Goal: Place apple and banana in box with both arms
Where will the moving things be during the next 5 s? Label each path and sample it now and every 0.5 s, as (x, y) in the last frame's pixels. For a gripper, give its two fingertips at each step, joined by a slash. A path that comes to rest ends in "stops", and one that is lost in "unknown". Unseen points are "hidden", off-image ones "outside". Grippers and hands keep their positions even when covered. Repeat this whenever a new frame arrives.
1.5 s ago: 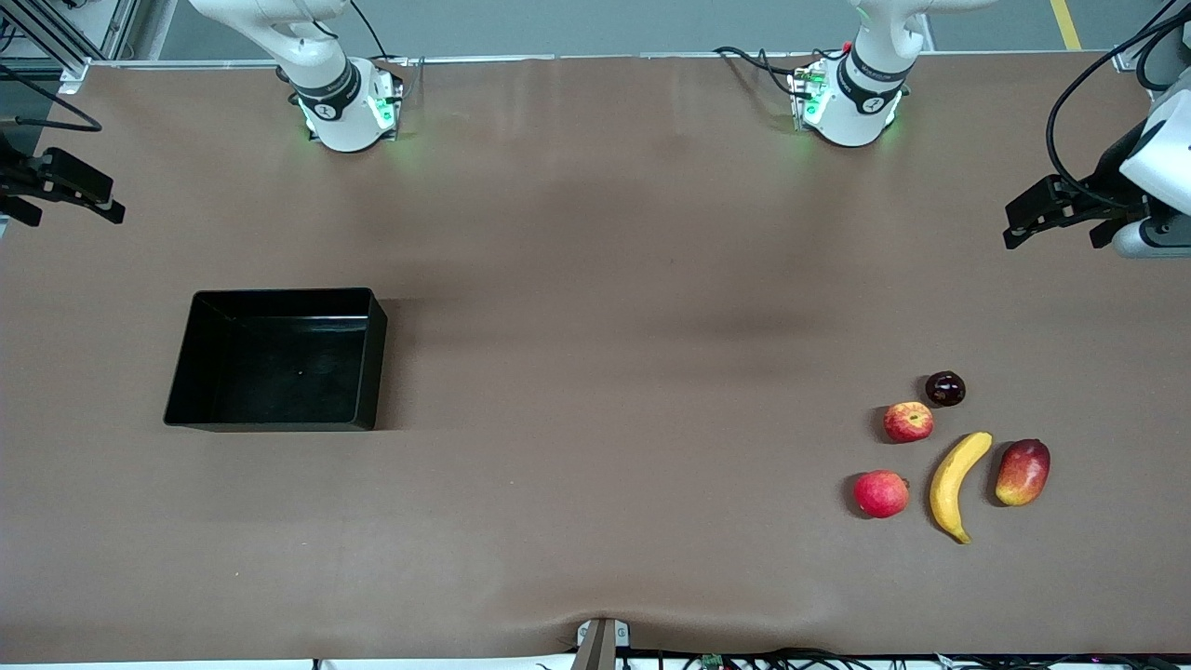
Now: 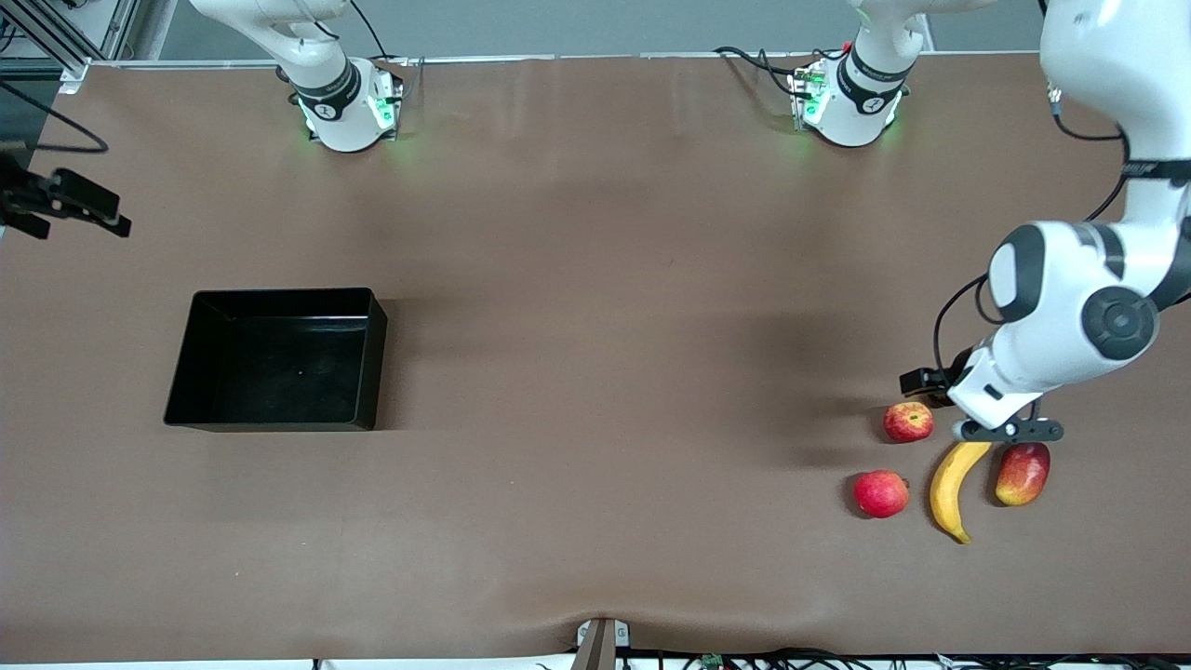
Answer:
black box: (277, 359) (277, 359) (277, 359) (281, 355) (290, 344) (325, 336) (457, 343) (589, 350) (661, 354) stops
red-yellow apple: (908, 423) (908, 423) (908, 423) (915, 418) (933, 407) (935, 395) (879, 379) (823, 364) (778, 358) hidden hidden
robot's left gripper: (908, 393)/(964, 392) (902, 418)/(953, 413) (894, 427)/(942, 419) (899, 429)/(934, 424) (920, 425)/(958, 419) (931, 403)/(972, 397) (914, 379)/(957, 375) (823, 360)/(864, 351) (765, 366)/(804, 358) (714, 351)/(754, 349) (682, 341)/(719, 341)
robot's right gripper: (50, 232)/(126, 231) (79, 292)/(143, 292) (108, 365)/(163, 360) (161, 364)/(192, 362) (187, 356)/(190, 356) (215, 344)/(218, 344) (371, 339)/(374, 338) (524, 338)/(528, 338) (556, 347)/(577, 349) (399, 353)/(453, 370) (217, 357)/(279, 372)

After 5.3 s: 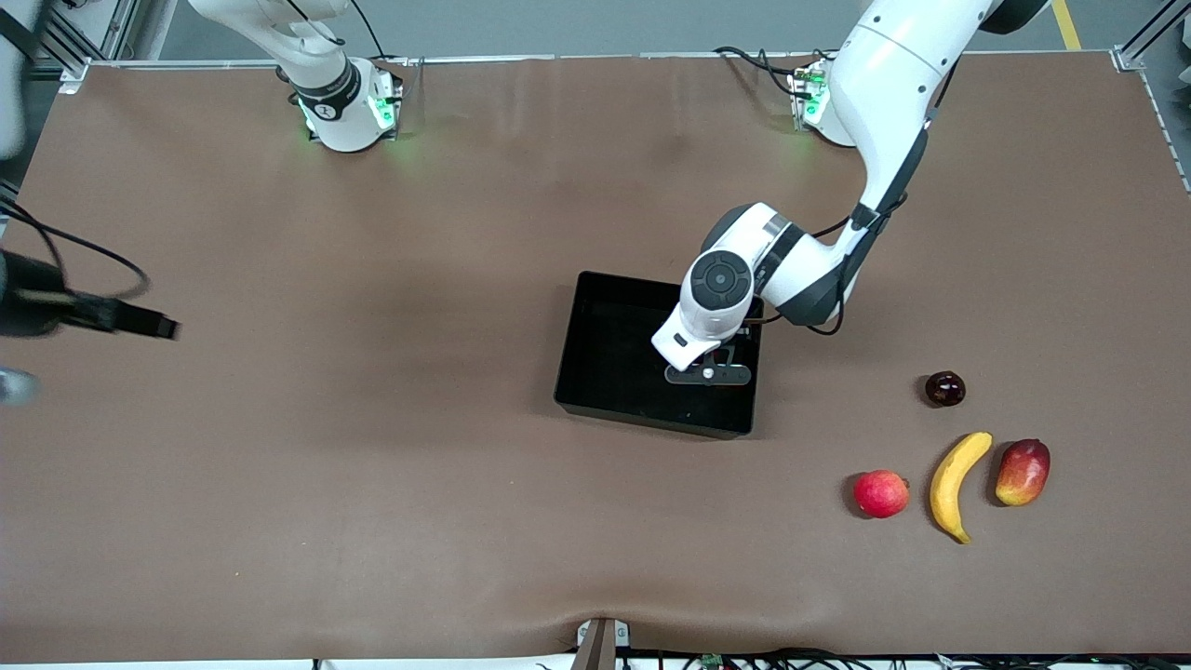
yellow banana: (955, 486) (955, 486) (955, 486) (955, 486) (955, 486) (955, 486) (955, 486) (981, 485) (991, 473) (910, 434) (770, 392)
robot's left gripper: (682, 344)/(718, 344) (675, 346)/(725, 346) (764, 368)/(825, 366) (902, 395)/(965, 409) (939, 438)/(996, 462) (927, 457)/(976, 483) (935, 466)/(964, 482) (962, 474)/(982, 485) (990, 449)/(1014, 461) (891, 424)/(914, 430) (728, 375)/(750, 379)
robot's right gripper: (105, 317)/(171, 329) (58, 208)/(132, 215) (52, 195)/(128, 194) (32, 197)/(113, 198) stops

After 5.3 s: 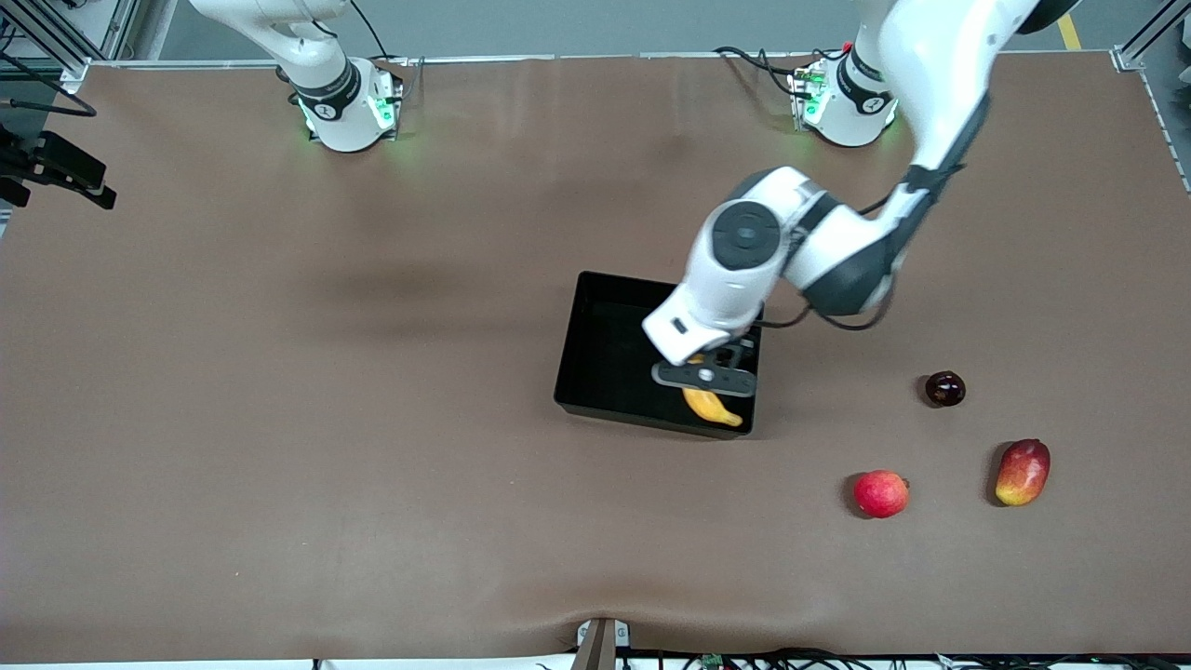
yellow banana: (705, 367) (641, 347) (629, 352) stops
robot's left gripper: (681, 360)/(702, 363) (619, 344)/(638, 346) (608, 348)/(627, 351) (603, 348)/(621, 351) (605, 353)/(630, 357) (615, 384)/(668, 388) (744, 415)/(807, 403) (834, 400)/(900, 381) (905, 381)/(976, 363) (952, 363)/(1028, 349) (992, 320)/(1071, 310)

